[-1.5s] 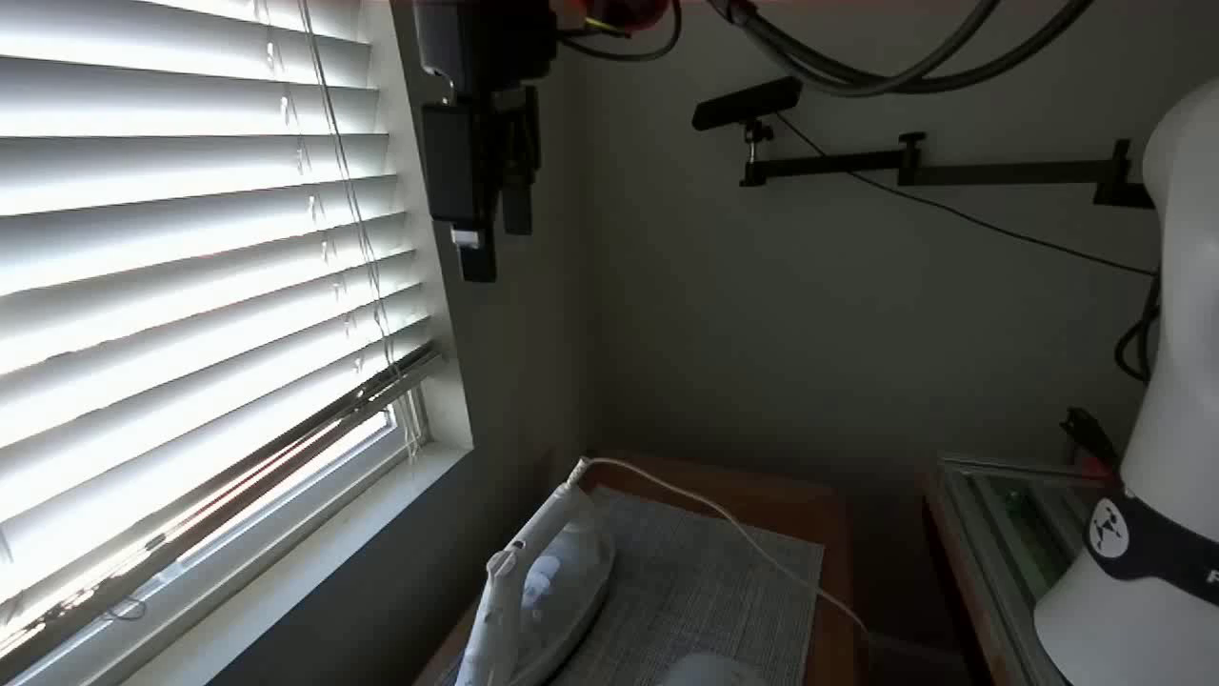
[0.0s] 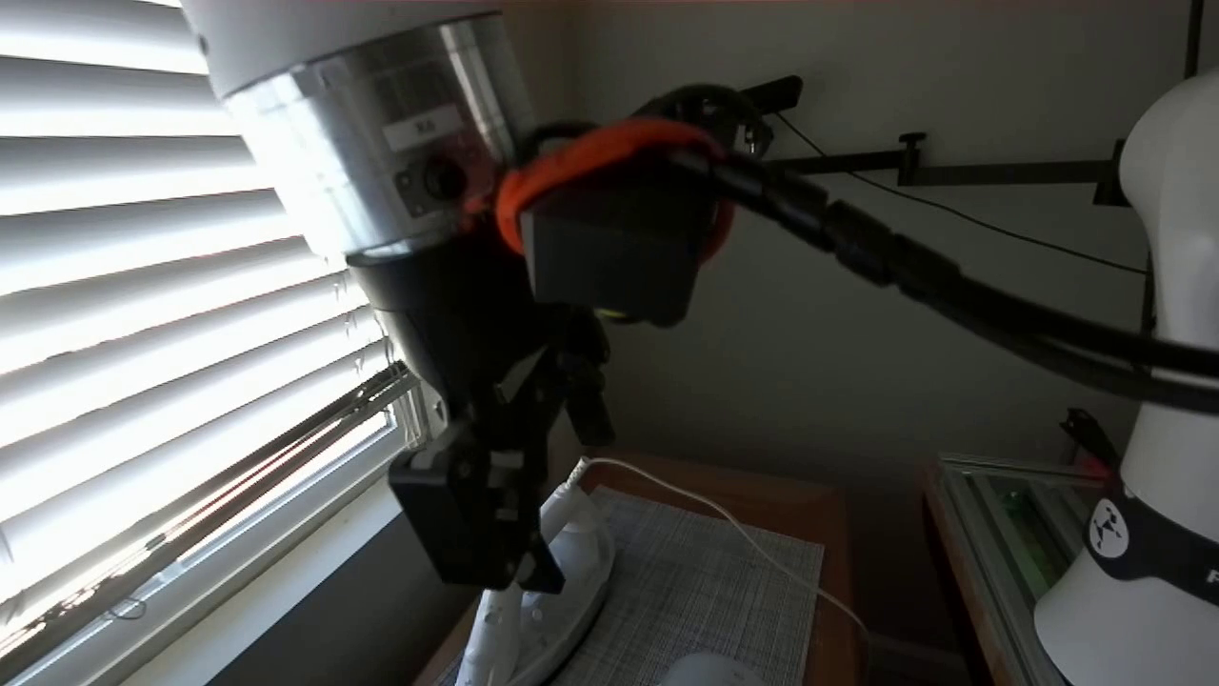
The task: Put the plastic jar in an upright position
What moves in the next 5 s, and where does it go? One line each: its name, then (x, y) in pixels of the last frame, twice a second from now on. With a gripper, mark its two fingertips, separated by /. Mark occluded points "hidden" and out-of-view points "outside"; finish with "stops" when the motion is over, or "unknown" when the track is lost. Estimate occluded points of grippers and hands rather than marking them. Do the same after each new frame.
translucent plastic jar: (707, 682) (707, 682) (707, 682) hidden hidden hidden hidden hidden hidden hidden (632, 680)
gripper: (594, 441)/(543, 569) (607, 445)/(554, 571) (674, 536)/(629, 664) (731, 595)/outside (754, 636)/outside (750, 655)/outside (739, 653)/outside (729, 666)/outside outside (713, 672)/(710, 681) (700, 668)/(695, 676)

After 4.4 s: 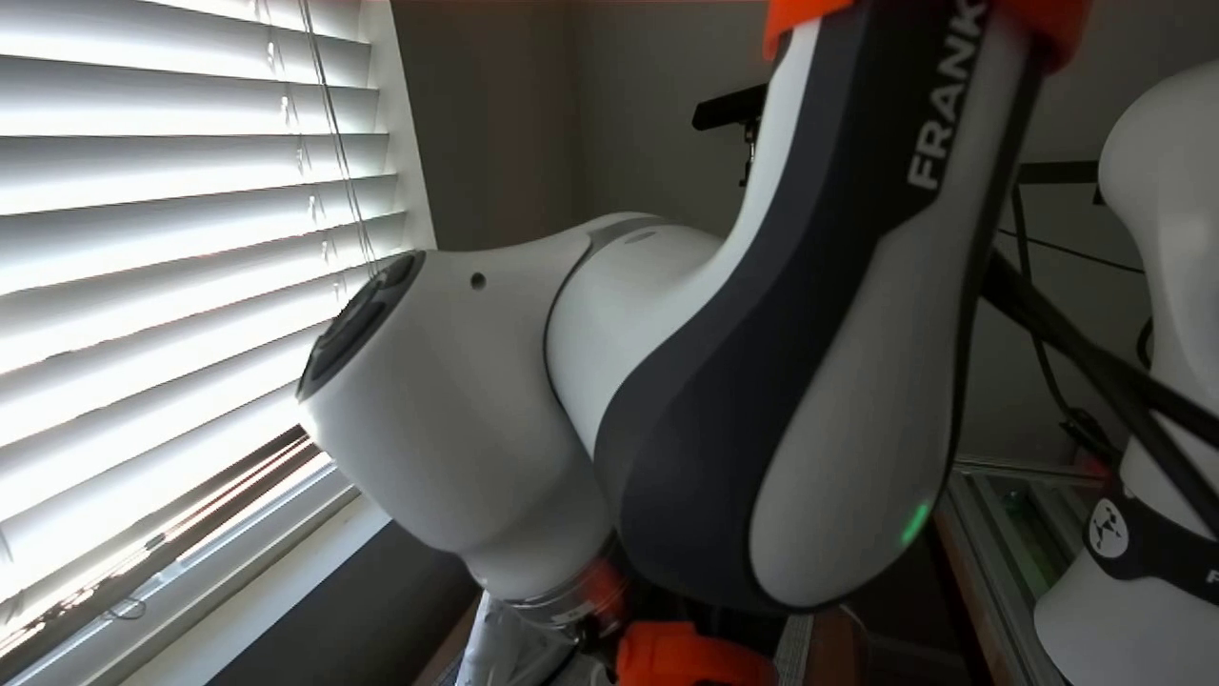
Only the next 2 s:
gripper: (712, 672)/(709, 682) (708, 664)/(704, 672) (690, 671)/(685, 677) (687, 646)/(655, 671) (692, 593)/(619, 648)

